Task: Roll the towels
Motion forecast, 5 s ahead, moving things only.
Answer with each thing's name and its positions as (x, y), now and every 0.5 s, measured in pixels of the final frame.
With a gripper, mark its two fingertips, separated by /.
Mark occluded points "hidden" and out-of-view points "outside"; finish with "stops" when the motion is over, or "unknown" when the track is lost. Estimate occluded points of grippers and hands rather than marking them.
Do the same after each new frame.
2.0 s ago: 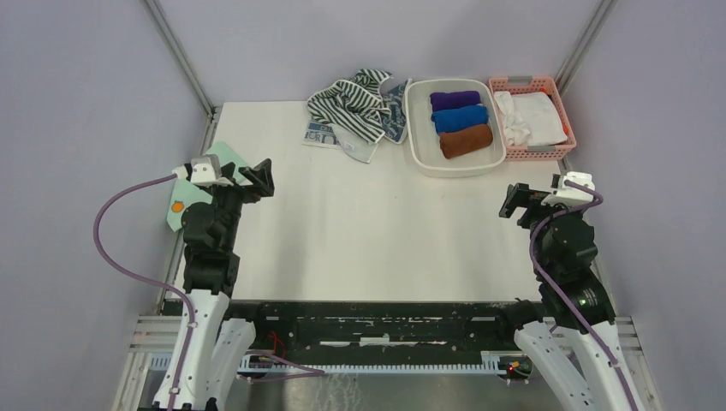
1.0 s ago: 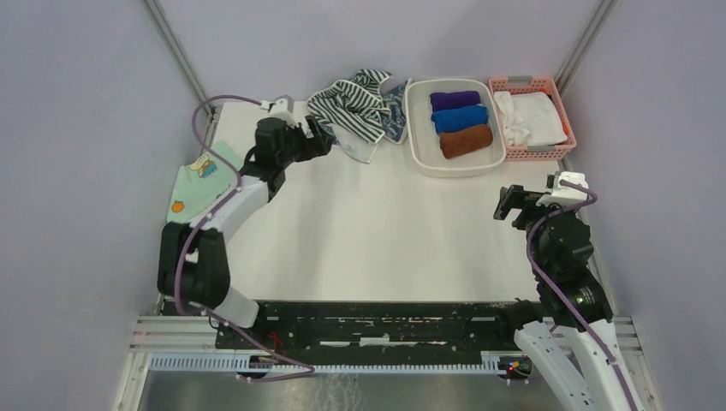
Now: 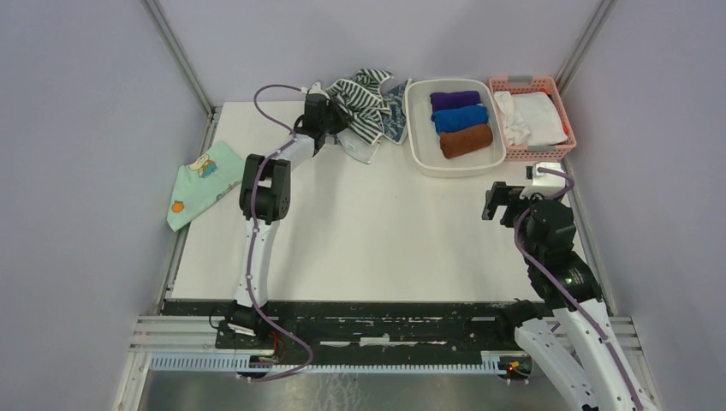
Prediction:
green and white striped towel: (354, 110) (350, 89) (336, 78) (353, 162) (376, 215) (383, 229) (382, 229) (382, 229) (382, 228) (388, 227) (388, 226)
robot's left gripper: (353, 119)/(354, 119) (346, 58)/(346, 58) (326, 30)/(326, 30) (368, 109)/(368, 109) (403, 181)/(417, 190) (326, 201)/(347, 200) (309, 220)/(331, 216) (312, 223)/(333, 219) (315, 221)/(334, 218) (325, 218)/(335, 217) (323, 205)/(323, 205)
robot's right gripper: (487, 190)/(525, 191) (484, 191)/(521, 191) (480, 192)/(516, 191) (468, 194)/(502, 190) (451, 201)/(482, 197) (425, 218)/(450, 210) (381, 248)/(397, 231) (373, 255)/(383, 242) (393, 240)/(393, 240) (418, 232)/(418, 232) (451, 207)/(451, 207)

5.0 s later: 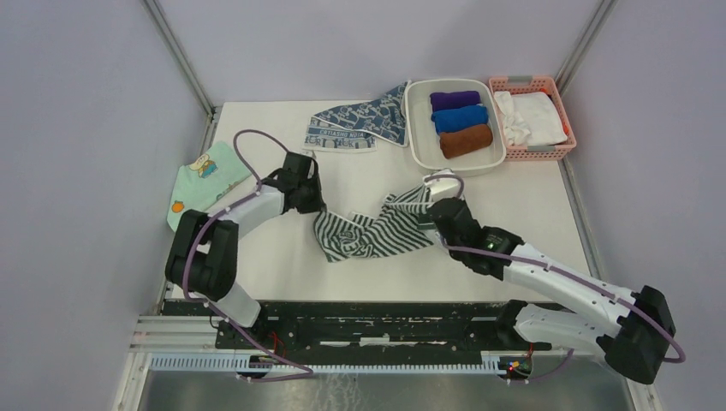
green and white striped towel: (388, 226) (382, 177) (371, 182) (371, 203) (371, 224) (374, 236) (375, 242) stops
robot's left gripper: (324, 207)/(324, 207) (241, 128)/(241, 128) (236, 121)/(236, 121) (218, 110)/(218, 110) (220, 213)/(226, 206) (220, 204)/(241, 187) (251, 187)/(272, 177) (247, 200)/(263, 196) (256, 199)/(268, 197) (262, 196)/(264, 196) (263, 196)/(263, 196)
robot's right gripper: (450, 208)/(450, 208) (510, 173)/(510, 173) (519, 157)/(519, 157) (536, 149)/(536, 149) (485, 223)/(493, 223) (468, 234)/(488, 234) (481, 203)/(500, 210) (481, 202)/(499, 209) (481, 202)/(499, 209) (484, 203)/(502, 210) (488, 196)/(501, 199)

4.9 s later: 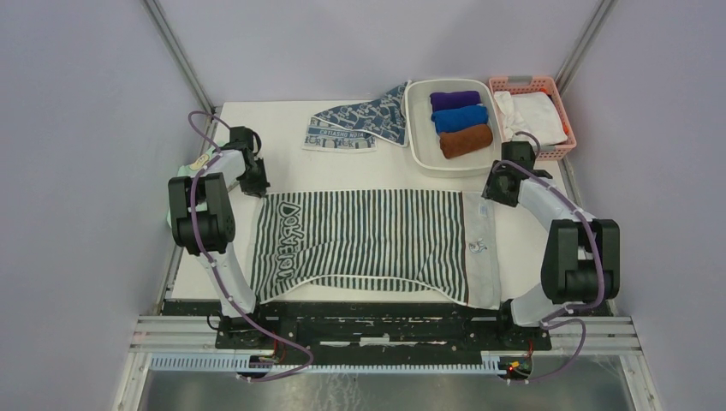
green and white striped towel: (375, 244) (375, 244) (376, 245) (378, 246) (381, 229) (380, 215) (380, 211) (380, 209) (380, 212) (379, 220) (378, 227)
robot's left gripper: (263, 196)/(263, 196) (263, 196)/(263, 196) (263, 196)/(263, 196) (263, 195)/(263, 195) (260, 172)/(260, 172) (257, 158)/(257, 158) (258, 144)/(258, 144) (254, 146)/(254, 146) (250, 166)/(250, 166) (248, 200)/(248, 200) (251, 226)/(251, 226)
robot's right gripper: (488, 196)/(501, 200) (491, 192)/(501, 193) (485, 193)/(493, 193) (492, 192)/(492, 192) (505, 168)/(505, 168) (509, 162)/(509, 162) (513, 150)/(513, 150) (516, 152)/(516, 152) (516, 180)/(516, 180) (516, 217)/(516, 217) (511, 234)/(511, 234)

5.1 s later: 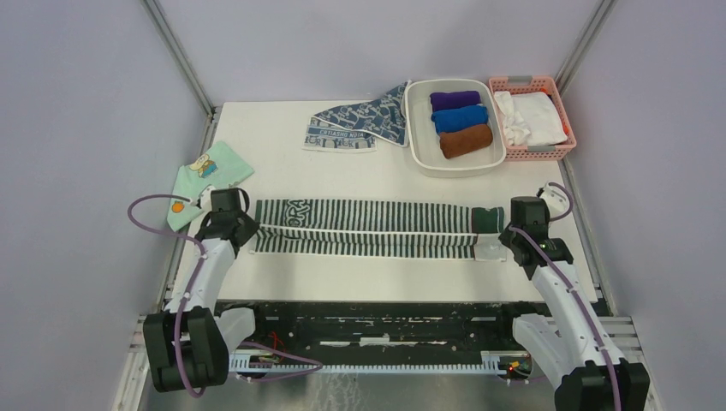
green and white striped towel: (378, 229) (378, 230) (379, 232) (378, 228) (378, 225) (377, 222) (377, 217) stops
robot's left gripper: (247, 231)/(251, 227) (235, 236)/(249, 219) (255, 213)/(265, 204) (267, 203)/(269, 201) (265, 200)/(268, 198) (263, 201)/(267, 198) (261, 201)/(265, 198) (248, 201)/(259, 193) (260, 235)/(266, 230) (248, 212)/(261, 201) (253, 200)/(274, 194)
robot's right gripper: (508, 234)/(513, 237) (500, 230)/(518, 240) (487, 202)/(503, 209) (487, 205)/(495, 210) (488, 183)/(500, 190) (476, 201)/(483, 205) (476, 192)/(482, 196) (478, 192)/(488, 198) (484, 222)/(493, 228) (490, 203)/(508, 213) (492, 207)/(509, 212)

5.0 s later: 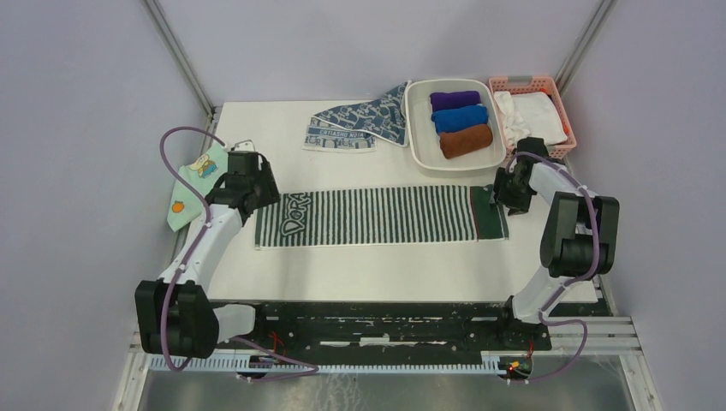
green and white striped towel: (380, 216) (381, 216) (405, 216) (412, 215) (398, 215) (385, 215) (376, 215) stops
robot's left gripper: (253, 200)/(273, 194) (252, 199)/(273, 194) (254, 199)/(275, 194) (268, 203)/(289, 198) (289, 215)/(307, 208) (299, 223)/(313, 216) (303, 225)/(312, 220) (306, 225)/(313, 222) (310, 225)/(313, 224) (310, 225)/(312, 224) (297, 224)/(307, 219)
robot's right gripper: (492, 208)/(508, 213) (493, 214)/(500, 215) (514, 215)/(514, 215) (523, 190)/(523, 190) (428, 179)/(428, 179) (381, 188)/(381, 188) (354, 194)/(354, 194) (339, 206)/(339, 206) (340, 205)/(340, 205) (334, 204)/(334, 204) (328, 210)/(343, 210)

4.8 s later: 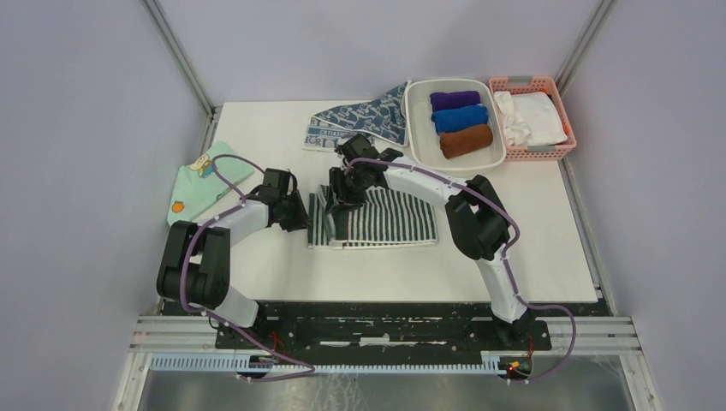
green and white striped towel: (372, 217) (372, 218) (372, 218) (372, 218) (371, 219) (370, 221) (366, 222) (360, 225) (355, 223) (345, 220) (352, 213)
robot's left gripper: (307, 225)/(311, 223) (297, 214)/(311, 208) (313, 219)/(324, 216) (315, 225)/(323, 223) (318, 228)/(322, 227) (313, 233)/(313, 233) (301, 243)/(301, 243) (304, 210)/(313, 207) (311, 213)/(314, 211) (316, 185)/(331, 182) (307, 191)/(326, 187)
robot's right gripper: (326, 212)/(337, 213) (378, 197)/(392, 199) (409, 217)/(422, 220) (410, 216)/(422, 219) (411, 218)/(423, 221) (411, 221)/(424, 224) (413, 224)/(425, 227) (403, 195)/(413, 198) (402, 203)/(410, 205) (388, 237)/(398, 237) (388, 224)/(398, 222)

